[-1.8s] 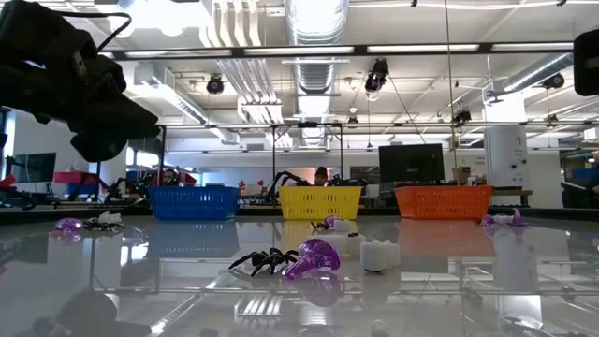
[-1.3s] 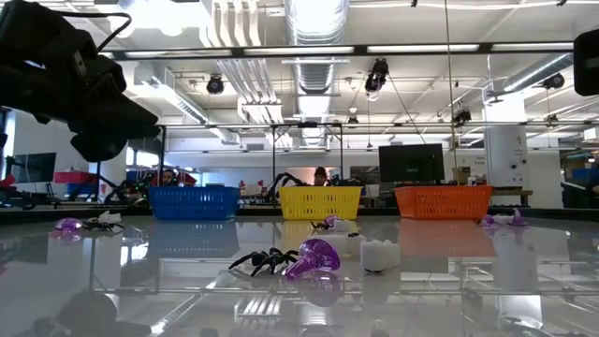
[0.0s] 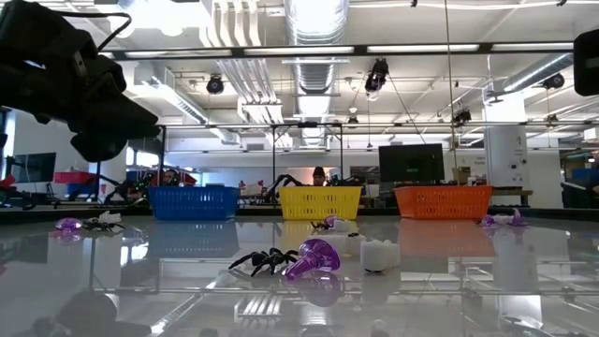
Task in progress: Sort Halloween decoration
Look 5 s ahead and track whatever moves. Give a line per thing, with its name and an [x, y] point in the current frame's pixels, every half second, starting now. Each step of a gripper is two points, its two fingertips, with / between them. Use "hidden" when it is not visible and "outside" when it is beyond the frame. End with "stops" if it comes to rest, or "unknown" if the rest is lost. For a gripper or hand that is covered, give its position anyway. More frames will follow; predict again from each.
robot's right gripper: outside outside outside outside outside outside outside outside [533, 10]/[515, 28] [533, 21]/[515, 40] [533, 25]/[515, 43]

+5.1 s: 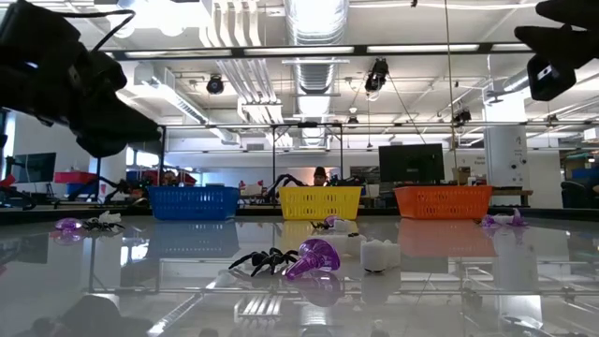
robot's left gripper: [159, 138]/[156, 132] [161, 143]/[159, 137] [170, 137]/[166, 121] [177, 135]/[175, 123] [185, 109]/[182, 100] [178, 91]/[174, 83] [177, 88]/[172, 81] [177, 111]/[172, 105] [178, 125]/[173, 120] stops
robot's right gripper: [533, 26]/[515, 43] [517, 44]/[504, 57] [492, 71]/[490, 80] [491, 100]/[493, 109] [480, 76]/[483, 79] [468, 15]/[472, 16] outside [497, 86]/[493, 91] [520, 169]/[520, 170] [532, 202]/[533, 203] [528, 205]/[529, 207]

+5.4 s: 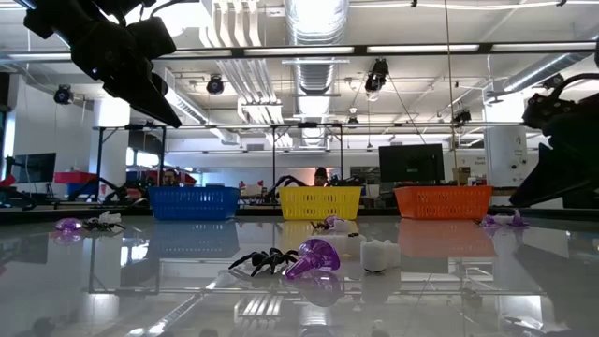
translucent purple ring: [517, 219] [518, 220] hidden [530, 221] stops
robot's right gripper: [519, 205]/[522, 207] [521, 222]/[524, 222] [520, 225]/[521, 224] [519, 222]/[519, 222] [486, 189]/[486, 189] [460, 178]/[460, 178] [444, 162]/[444, 162] [451, 173]/[452, 173] [438, 196]/[438, 196] [430, 193]/[434, 192] [421, 184]/[430, 183]

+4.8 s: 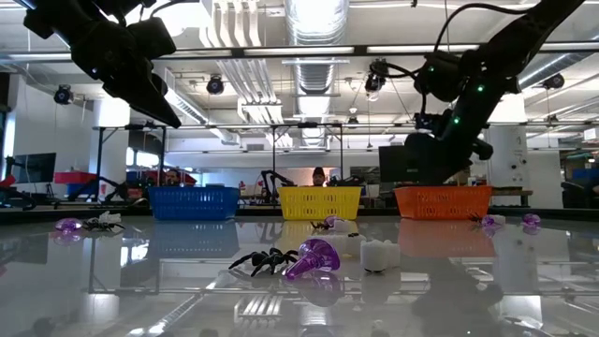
black plastic spider: [105, 226] [105, 226] [105, 226] [105, 226] [105, 226] [102, 226] [103, 217] [125, 197] [146, 172] [163, 156] [176, 157]
robot's left gripper: [178, 126]/[173, 121] [169, 135]/[163, 128] [125, 195]/[117, 188] [108, 226]/[99, 222] [110, 236]/[104, 234] [102, 236]/[102, 236] [106, 216]/[106, 216] [139, 191]/[139, 191] [153, 165]/[153, 165] [169, 152]/[169, 152] [185, 152]/[185, 152]
robot's right gripper: [426, 188]/[434, 188] [416, 179]/[424, 179] [414, 175]/[422, 176] [414, 175]/[422, 176] [414, 175]/[422, 176] [414, 175]/[422, 176] [414, 175]/[422, 176] [414, 175]/[422, 176] [416, 176]/[424, 177] [418, 178]/[426, 178] [423, 181]/[431, 182]

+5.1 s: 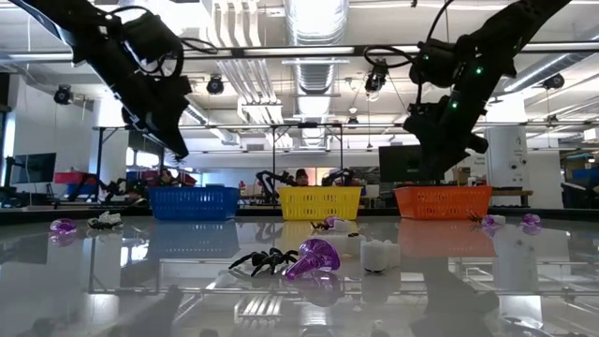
black plastic spider: [179, 157] [184, 169] hidden hidden hidden hidden hidden hidden hidden hidden hidden
robot's left gripper: [186, 155]/[186, 155] [191, 173]/[191, 173] [193, 176]/[195, 177] [196, 158]/[198, 158] [187, 148]/[187, 146] [185, 139]/[183, 136] stops
robot's right gripper: [422, 181]/[431, 182] [422, 181]/[430, 182] [422, 181]/[430, 182] [415, 178]/[423, 183] [407, 165]/[410, 172] [367, 162]/[366, 167] [342, 195]/[340, 196] [327, 208]/[326, 208] [332, 222]/[333, 221] [340, 228]/[341, 228] [343, 221]/[343, 221]

